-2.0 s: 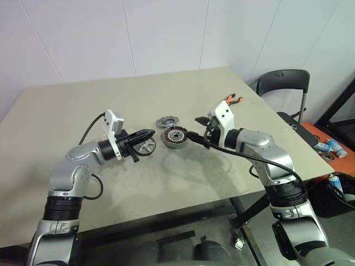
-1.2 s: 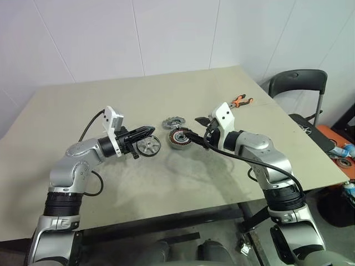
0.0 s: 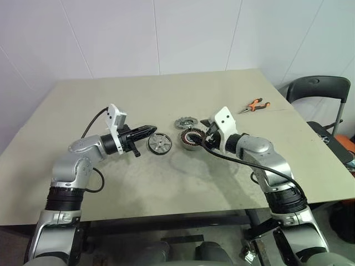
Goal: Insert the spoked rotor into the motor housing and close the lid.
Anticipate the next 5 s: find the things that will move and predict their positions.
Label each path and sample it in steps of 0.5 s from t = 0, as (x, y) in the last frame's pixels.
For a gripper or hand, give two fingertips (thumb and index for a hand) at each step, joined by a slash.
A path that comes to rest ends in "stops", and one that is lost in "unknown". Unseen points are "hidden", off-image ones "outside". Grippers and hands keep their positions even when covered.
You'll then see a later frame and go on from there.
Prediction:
motor housing with copper coils: (192, 139) (189, 139) (188, 138) (188, 138) (188, 138) (189, 137) (188, 136) (189, 147) (193, 157) stops
grey motor lid: (186, 122) (183, 122) (182, 122) (181, 122) (181, 122) (185, 121) (188, 119) (183, 132) (188, 139) (189, 139) (191, 139)
left gripper: (157, 128)/(155, 126) (161, 129)/(159, 127) (158, 132)/(156, 130) (157, 134)/(155, 132) (158, 135)/(156, 134) (159, 135)/(157, 133) (160, 135)/(158, 133) (161, 134)/(159, 132) stops
right gripper: (189, 136)/(200, 121) (189, 138)/(191, 119) (194, 150)/(195, 128) (192, 153)/(194, 130) (191, 152)/(194, 129) (191, 148)/(193, 129) (191, 147)/(194, 131) (195, 159)/(197, 141) (200, 165)/(202, 149) (206, 155)/(209, 143) (211, 144)/(216, 137)

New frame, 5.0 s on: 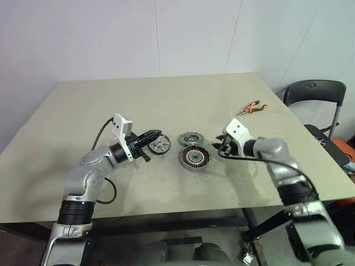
left gripper: (162, 132)/(160, 130) (165, 130)/(164, 129) (167, 131)/(165, 130) (167, 132)/(165, 131) (167, 133)/(166, 131) stops
right gripper: (211, 144)/(216, 137) (219, 137)/(222, 137) (219, 141)/(223, 139) (218, 142)/(224, 139) (218, 141)/(225, 140) (218, 141)/(225, 140) (215, 141)/(222, 140) (210, 140)/(218, 139) (216, 139)/(225, 139) (215, 138)/(228, 139) (209, 140)/(220, 141)

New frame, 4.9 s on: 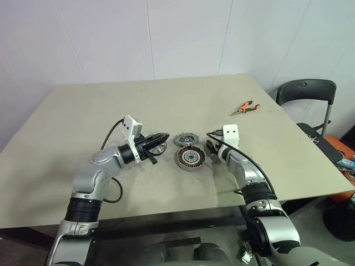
small metal ring: hidden hidden hidden hidden (209, 129) (192, 149) (190, 157) (191, 158) (193, 157) stops
right gripper: (207, 140)/(219, 141) (215, 140)/(224, 140) (221, 141)/(226, 140) (225, 141)/(228, 140) (211, 132)/(212, 130) (191, 149)/(193, 146) (188, 158)/(191, 154) (189, 158)/(191, 155) (191, 158)/(193, 155) (189, 160)/(196, 150) (192, 149)/(201, 142)

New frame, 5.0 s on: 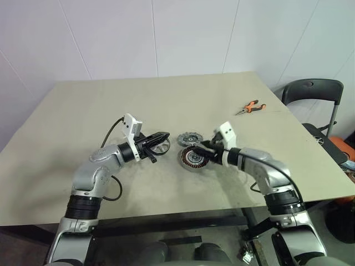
left gripper: (170, 134)/(168, 132) (170, 135)/(168, 133) (169, 135)/(168, 134) (170, 136)/(168, 134) (170, 136)/(168, 134) (170, 136)/(169, 134) (170, 134)/(169, 132) (170, 134)/(169, 132) (138, 124)/(136, 123) (141, 130)/(139, 129) (143, 136)/(141, 134)
right gripper: (192, 149)/(201, 142) (195, 151)/(197, 149) (193, 156)/(195, 154) (191, 157)/(193, 155) (190, 156)/(191, 154) (195, 151)/(197, 149) (191, 146)/(193, 144) (190, 156)/(191, 154) (187, 147)/(190, 145) (204, 149)/(212, 143) (222, 151)/(234, 142)

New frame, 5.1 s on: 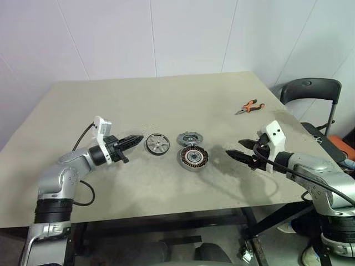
spoked rotor: (158, 144) (162, 125) (171, 95) (197, 96) (217, 129) (231, 155) (231, 156) (231, 156) (230, 155) (228, 155) (226, 155)
left gripper: (144, 137)/(141, 135) (145, 140)/(142, 138) (143, 143)/(139, 141) (142, 144)/(137, 141) (147, 145)/(138, 141) (153, 147)/(140, 142) stops
right gripper: (225, 151)/(238, 141) (223, 149)/(235, 140) (221, 150)/(233, 140) (222, 152)/(234, 143) (229, 160)/(241, 151) (235, 165)/(247, 157) (229, 160)/(240, 149) (226, 162)/(237, 152) (227, 161)/(236, 153) (228, 159)/(234, 154) (227, 160)/(232, 155)
human hand: outside (301, 92)/(301, 98) (227, 84)/(227, 90) (200, 92)/(199, 97) outside outside outside outside outside outside outside

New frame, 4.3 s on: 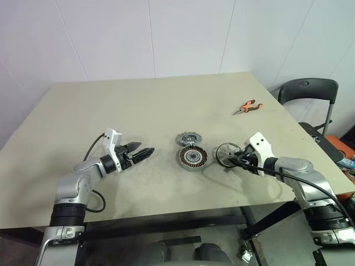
spoked rotor: (229, 155) (227, 155) (224, 155) (222, 155) (222, 156) (214, 151) (200, 144) (197, 150) (196, 152) stops
right gripper: (229, 159)/(235, 154) (228, 159)/(233, 155) (227, 160)/(231, 156) (225, 160)/(229, 157) (226, 161)/(229, 158) (219, 157)/(222, 153) (205, 149)/(208, 146) (201, 155)/(203, 151) (200, 156)/(202, 153) stops

